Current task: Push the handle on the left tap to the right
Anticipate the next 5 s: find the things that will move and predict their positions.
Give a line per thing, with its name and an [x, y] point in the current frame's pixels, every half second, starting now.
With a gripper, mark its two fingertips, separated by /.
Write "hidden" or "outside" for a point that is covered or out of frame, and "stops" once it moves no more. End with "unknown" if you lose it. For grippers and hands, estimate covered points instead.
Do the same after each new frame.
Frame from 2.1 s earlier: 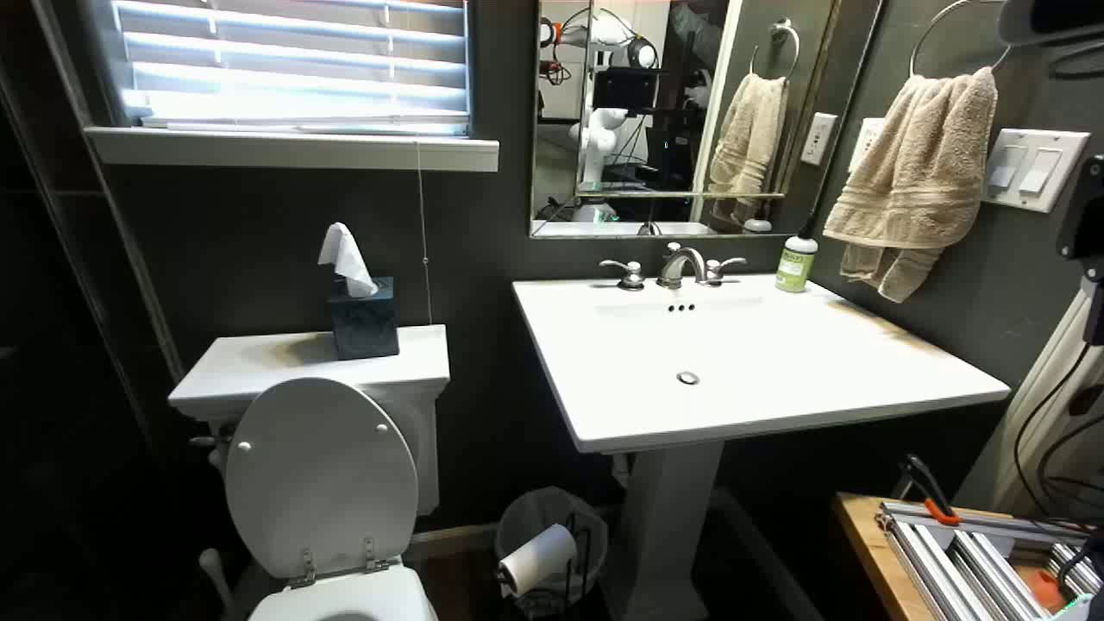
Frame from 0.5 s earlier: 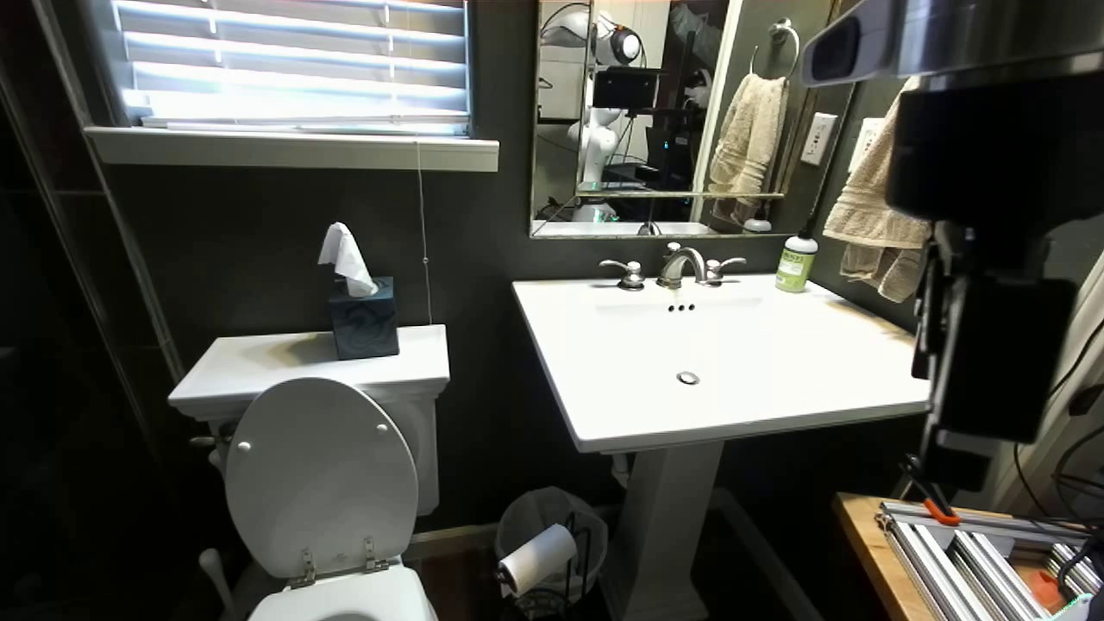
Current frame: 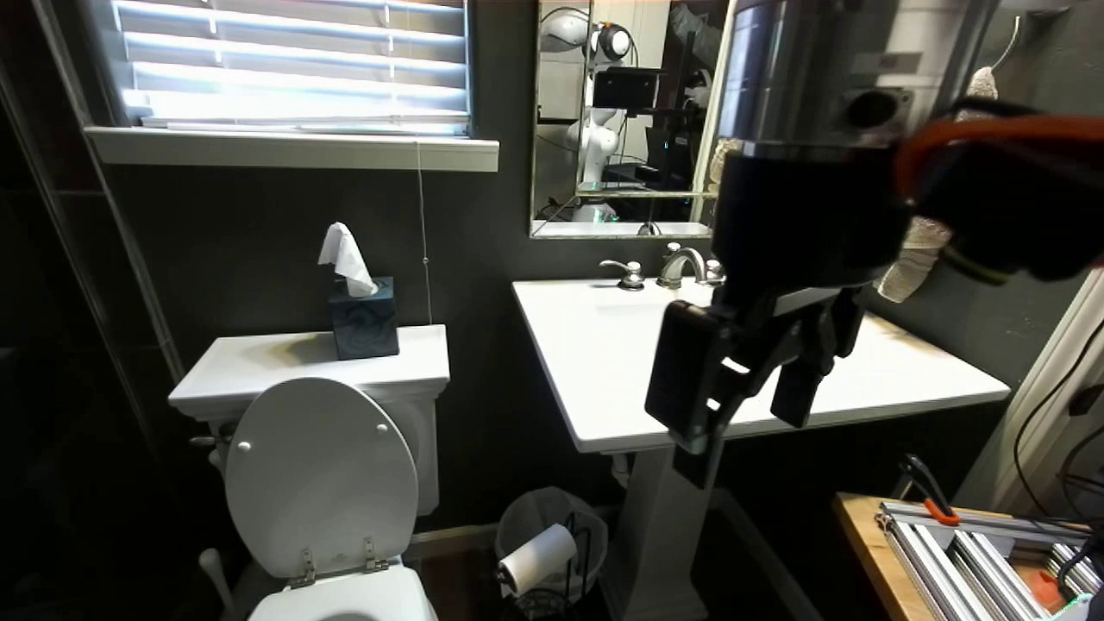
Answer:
gripper: [790, 422]/[702, 475] [685, 414]/[578, 426] [643, 340]/[556, 335] [650, 300]/[577, 288] [675, 302]/[610, 290] [681, 273]/[624, 261] [688, 287]/[635, 276] [689, 304]/[639, 294] [688, 303]/[639, 293] [656, 300]/[612, 286] [627, 298]/[591, 280]

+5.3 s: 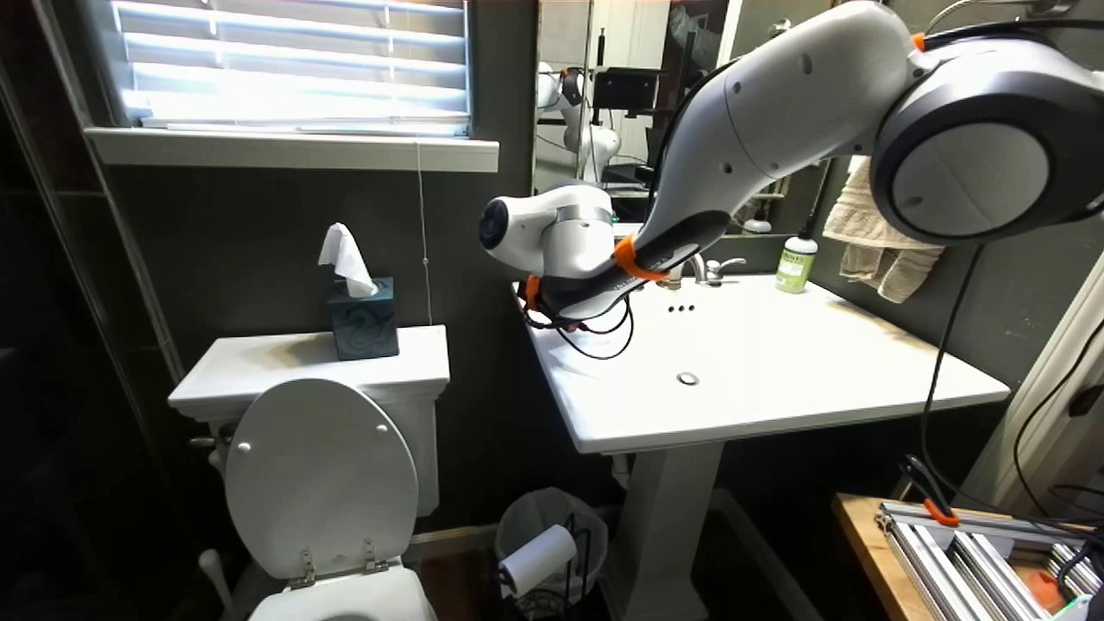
gripper: [629, 289]/[597, 270] [651, 280]/[622, 260] [644, 286]/[615, 267] [641, 285]/[613, 267] [637, 278]/[607, 263] [629, 276]/[599, 261] [627, 274]/[597, 260] [636, 274]/[605, 261] [637, 274]/[607, 261] [642, 271]/[611, 261] [673, 262]/[642, 254]

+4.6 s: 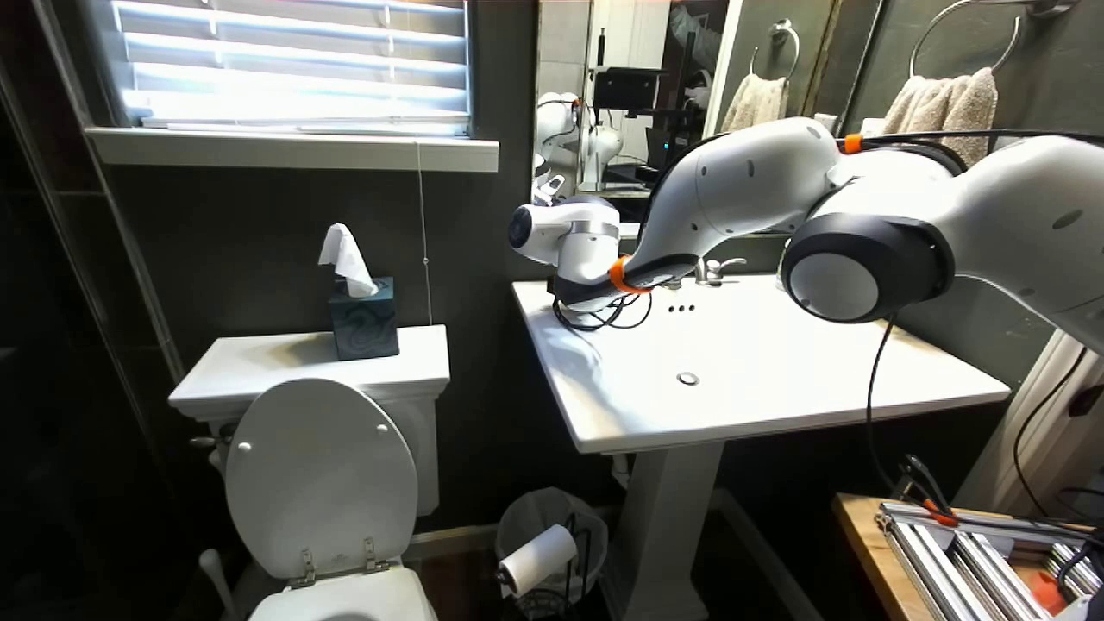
gripper: [644, 271]/[612, 261] [682, 260]/[651, 253] [692, 262]/[660, 255] [668, 267]/[633, 259] [659, 263]/[622, 256] [657, 261]/[619, 257] [656, 262]/[617, 260] [655, 265]/[616, 263] [655, 265]/[616, 264] [654, 265]/[615, 264] [628, 270]/[585, 274]

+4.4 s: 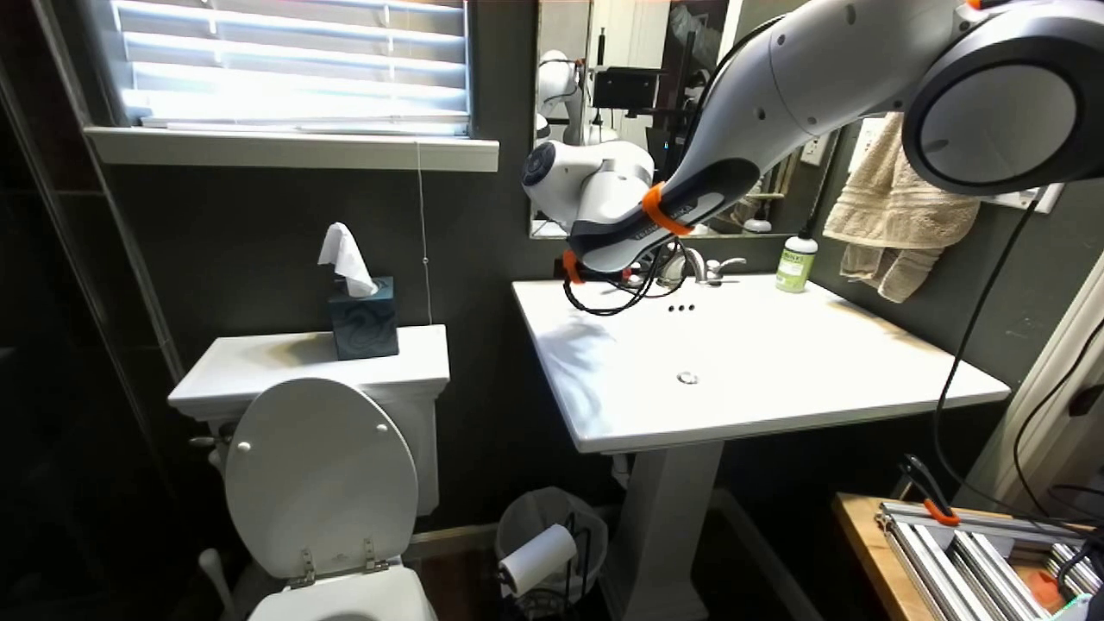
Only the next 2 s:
gripper: [655, 265]/[616, 264] [633, 268]/[591, 271] [620, 277]/[574, 291] [633, 279]/[588, 308] [638, 283]/[597, 317]

